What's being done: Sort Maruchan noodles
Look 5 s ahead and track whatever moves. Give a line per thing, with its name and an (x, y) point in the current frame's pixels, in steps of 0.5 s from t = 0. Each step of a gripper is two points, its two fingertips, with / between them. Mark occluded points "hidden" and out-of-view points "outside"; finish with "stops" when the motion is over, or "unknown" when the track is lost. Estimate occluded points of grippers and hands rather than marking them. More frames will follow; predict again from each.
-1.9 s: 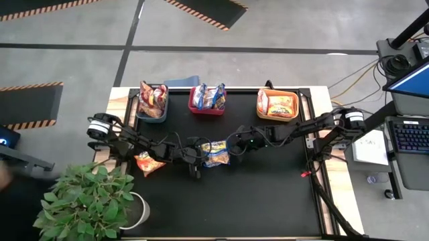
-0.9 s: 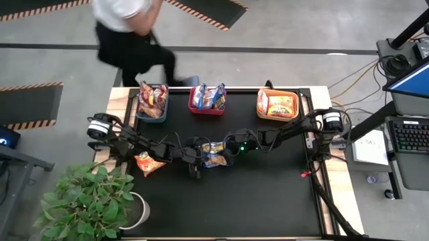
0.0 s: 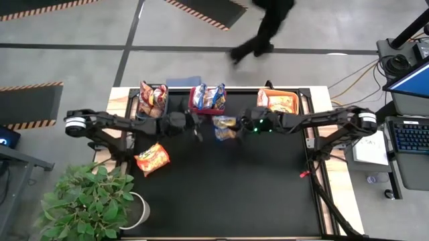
blue and yellow snack bag: (225, 128) (230, 104) (228, 104) (227, 97) (221, 91) (213, 93) (212, 95) stops
left gripper: (205, 121)/(204, 118) (200, 104)/(199, 102) (201, 106)/(200, 103) (199, 98)/(197, 96) (196, 92)/(194, 89) (194, 91)/(193, 88) (194, 91)/(193, 88) (194, 92)/(193, 89) stops
right gripper: (227, 129)/(227, 125) (231, 105)/(232, 102) (231, 106)/(231, 103) (229, 99)/(230, 96) (222, 91)/(223, 88) (211, 91)/(212, 87) (209, 92)/(210, 89) (207, 93)/(208, 90) (205, 94)/(206, 90) (204, 96)/(205, 90) (203, 97)/(204, 88)

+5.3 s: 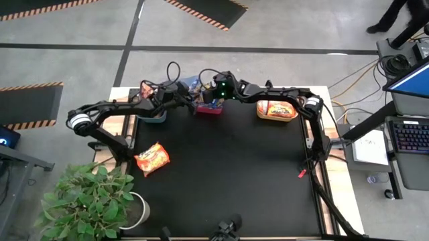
left gripper: (198, 96)/(197, 93) (200, 98)/(198, 95) (204, 99)/(203, 96) (209, 99)/(207, 97) (211, 100)/(209, 97) (211, 99)/(209, 96) (211, 98)/(209, 96) (209, 97)/(207, 95) (210, 98)/(208, 95) (211, 99)/(209, 96) (212, 102)/(210, 99)
right gripper: (202, 98)/(204, 86) (207, 96)/(208, 83) (215, 101)/(217, 88) (223, 106)/(226, 93) (230, 107)/(235, 95) (238, 103)/(245, 92) stops

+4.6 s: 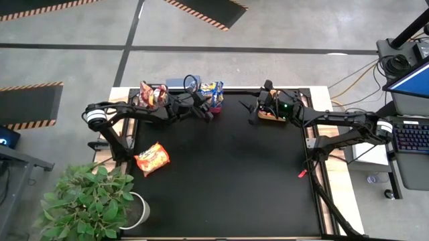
blue and yellow snack bag: (210, 94) (210, 94) (210, 94) (210, 94) (208, 93) (206, 93) (204, 92) stops
left gripper: (211, 99)/(209, 96) (213, 103)/(211, 100) (214, 106)/(212, 103) (214, 105)/(212, 102) (210, 101)/(208, 98) (206, 97)/(204, 94) (203, 96)/(201, 94) (201, 97)/(199, 95) (200, 98)/(198, 95) (198, 97)/(196, 94) (195, 95)/(193, 92)
right gripper: (239, 101)/(247, 92) (239, 101)/(247, 92) (239, 101)/(247, 92) (239, 101)/(247, 92) (242, 98)/(248, 89) (248, 91)/(250, 85) (251, 86)/(251, 82) (247, 85)/(248, 83) (238, 88)/(239, 86) (226, 91)/(227, 88) (212, 94)/(213, 91)

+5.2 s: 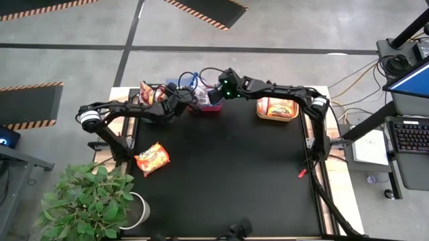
right gripper: (209, 96)/(210, 92) (207, 99)/(208, 96) (204, 99)/(205, 95) (205, 94)/(206, 91) (206, 95)/(207, 92) (205, 97)/(205, 94) (203, 98)/(203, 95) (202, 97)/(203, 93) (203, 95)/(204, 91) (204, 92)/(204, 89) (200, 94)/(200, 91)

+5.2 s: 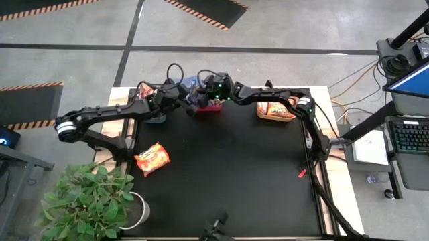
orange noodle packet: (152, 159) (152, 159) (152, 159) (152, 159) (152, 159) (151, 159) (149, 159) (164, 157) (183, 151) (194, 149) (202, 149)
left gripper: (195, 96)/(194, 94) (197, 107)/(196, 104) (201, 120)/(200, 117) (189, 140)/(188, 132) (176, 152)/(176, 142) (165, 159)/(168, 148) (154, 166)/(160, 154) (166, 164)/(170, 153) (183, 158)/(185, 148) (192, 156)/(195, 144) (193, 158)/(196, 141)
right gripper: (198, 96)/(198, 92) (205, 92)/(206, 89) (221, 98)/(222, 95) (237, 98)/(238, 95) (243, 97)/(244, 94) (243, 96)/(244, 93) (243, 96)/(245, 93) (243, 96)/(245, 93) (244, 98)/(245, 95) stops

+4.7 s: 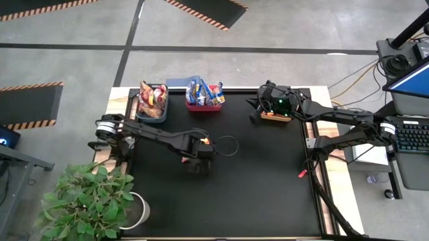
orange noodle packet: (195, 149) (206, 149) (211, 150) (212, 150) (214, 151) (215, 151) (215, 150) (212, 150) (212, 151) (212, 149) (223, 128)
left gripper: (193, 157)/(196, 143) (193, 158)/(196, 140) (194, 158)/(196, 140) (196, 158)/(198, 141) (198, 157)/(199, 142) (201, 157)/(201, 142) (203, 158)/(203, 144) (203, 158)/(203, 144) (203, 158)/(203, 144) (199, 157)/(199, 143) (195, 155)/(196, 141)
right gripper: (245, 101)/(247, 98) (245, 101)/(247, 98) (244, 112)/(244, 106) (241, 130)/(238, 119) (238, 148)/(233, 132) (229, 151)/(224, 137) (223, 150)/(219, 138) (216, 150)/(214, 144) (215, 150)/(214, 146) (217, 147)/(216, 144) (230, 127)/(229, 124)

